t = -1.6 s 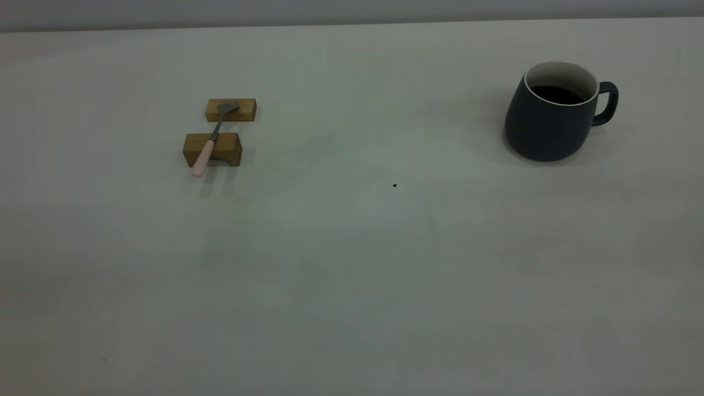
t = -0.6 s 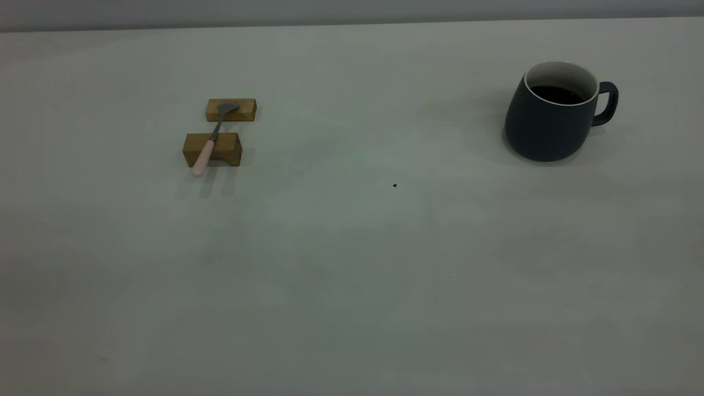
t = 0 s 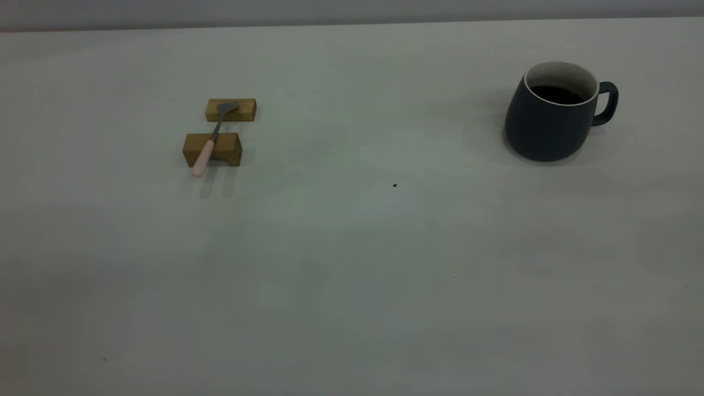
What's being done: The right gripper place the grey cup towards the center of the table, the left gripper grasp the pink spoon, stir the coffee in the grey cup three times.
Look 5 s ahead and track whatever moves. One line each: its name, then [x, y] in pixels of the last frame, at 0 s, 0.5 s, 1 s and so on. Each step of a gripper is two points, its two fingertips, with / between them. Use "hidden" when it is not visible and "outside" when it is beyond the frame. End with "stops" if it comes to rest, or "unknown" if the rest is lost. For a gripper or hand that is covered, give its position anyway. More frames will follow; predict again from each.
dark grey cup: [556, 111] [556, 111] [556, 111] [556, 111] [556, 111] [532, 110] [466, 113] [391, 120] [364, 122] stops
robot's right gripper: outside outside [698, 4]/outside [629, 68]/[631, 40] [618, 96]/[617, 63] [593, 115]/[590, 83] [508, 128]/[506, 95] [426, 142]/[424, 107] [400, 97]/[408, 67] outside outside

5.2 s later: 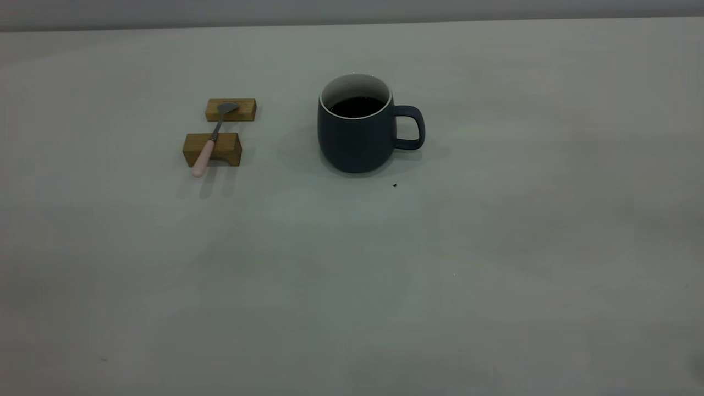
pink-handled spoon: [212, 141] [212, 141] [212, 141] [212, 141] [212, 141] [212, 141] [212, 141] [212, 141] [212, 141] [207, 119] hidden
robot's left gripper: outside outside outside outside outside outside [99, 118]/[156, 111] [160, 152]/[208, 147] [181, 183]/[226, 180] [202, 170]/[213, 170] [225, 55]/[237, 51]

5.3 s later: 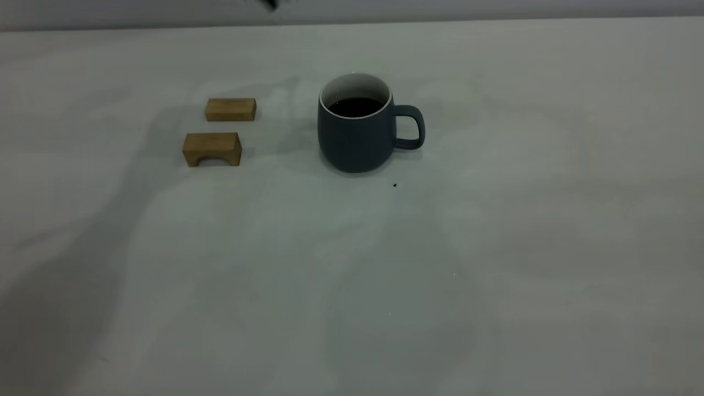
pink-handled spoon: hidden [294, 6] [355, 13] [377, 43] [372, 59] [360, 70] [369, 78] [362, 89] [375, 77] [373, 79] [367, 76]
robot's left gripper: [284, 0]/outside outside outside outside [428, 47]/[425, 44] [399, 31]/[396, 27] [442, 30]/[439, 26] [401, 58]/[399, 56] [424, 38]/[421, 33] [421, 58]/[420, 54] [396, 43]/[393, 39]

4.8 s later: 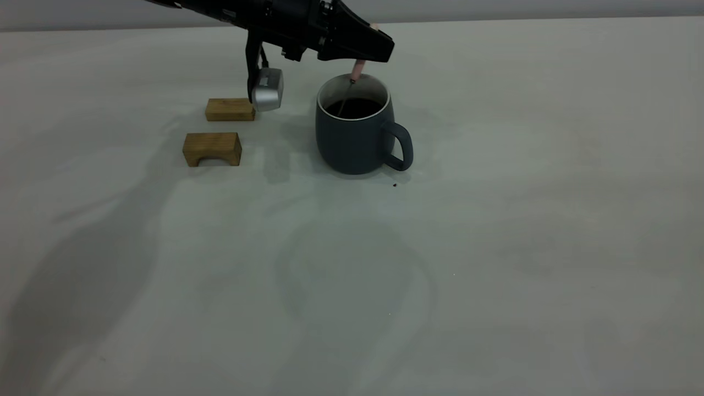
pink-handled spoon: [353, 84] [380, 69] [366, 81] [364, 91] [373, 95] stops
robot's left gripper: [391, 53]/[389, 50] [428, 39]/[426, 33] [429, 54]/[428, 48] [397, 58]/[397, 53] [369, 98]/[381, 72] [206, 19]/outside outside outside outside outside outside

